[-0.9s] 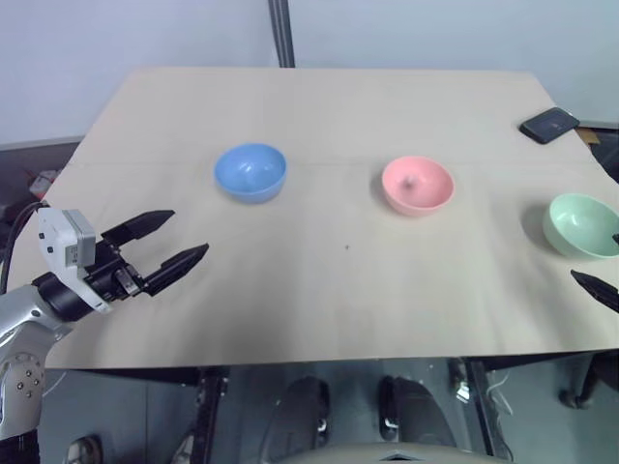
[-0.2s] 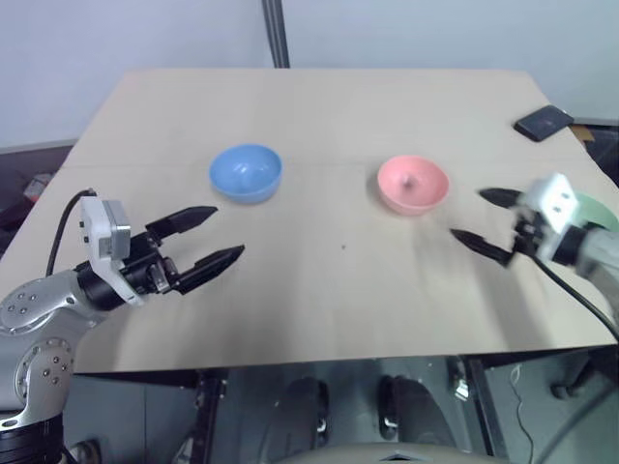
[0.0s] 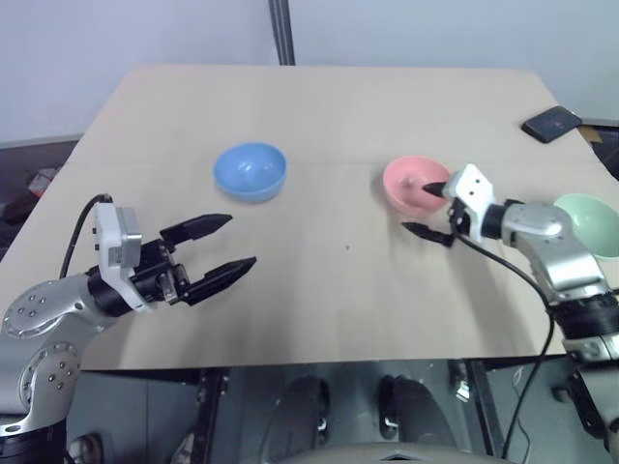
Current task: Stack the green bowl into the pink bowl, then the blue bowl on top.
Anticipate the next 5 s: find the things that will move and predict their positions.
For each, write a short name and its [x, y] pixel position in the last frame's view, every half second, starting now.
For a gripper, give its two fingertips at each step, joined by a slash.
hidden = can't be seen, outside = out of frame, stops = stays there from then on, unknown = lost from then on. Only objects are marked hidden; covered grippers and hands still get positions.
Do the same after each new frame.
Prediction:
pink bowl: [416, 186] [419, 178] [355, 247] [359, 248] stops
green bowl: [582, 224] [582, 224] [582, 224] [582, 224] [579, 221] [478, 184] [383, 225] [365, 240] [364, 243] stops
blue bowl: [248, 173] [248, 173] [248, 173] [248, 173] [248, 173] [248, 173] [248, 173] [248, 173] [248, 173] [248, 173] [281, 178]
left gripper: [233, 217]/[257, 258] [223, 223]/[251, 265] [238, 226]/[263, 271] [304, 213]/[315, 265] [320, 217]/[327, 271] [308, 215]/[319, 266] [281, 207]/[299, 249] [261, 198]/[278, 232] [245, 189]/[258, 214] [228, 181]/[238, 197] [270, 188]/[273, 206]
right gripper: [422, 188]/[400, 223] [416, 198]/[401, 210] [352, 271]/[353, 292] [501, 213]/[471, 234] [534, 217]/[514, 223] [453, 199]/[438, 206] [369, 240]/[364, 258] [385, 228]/[380, 256] [425, 200]/[417, 236] [465, 171]/[454, 216] [467, 175]/[454, 219]

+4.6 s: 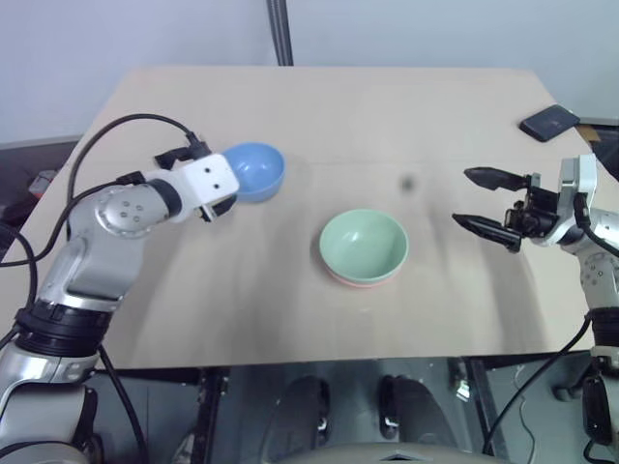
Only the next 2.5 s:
blue bowl: [248, 173] [289, 179] [331, 185] [366, 220] [365, 229] [365, 237]
left gripper: [232, 182]/[238, 197] [280, 189]/[282, 208] [327, 197]/[326, 219] [364, 209]/[352, 252] [293, 206]/[303, 245] [221, 203]/[253, 237]
right gripper: [463, 171]/[452, 216] [467, 176]/[454, 219] [472, 181]/[457, 223] [476, 184]/[458, 226] [505, 204]/[486, 246] [534, 224]/[514, 265]

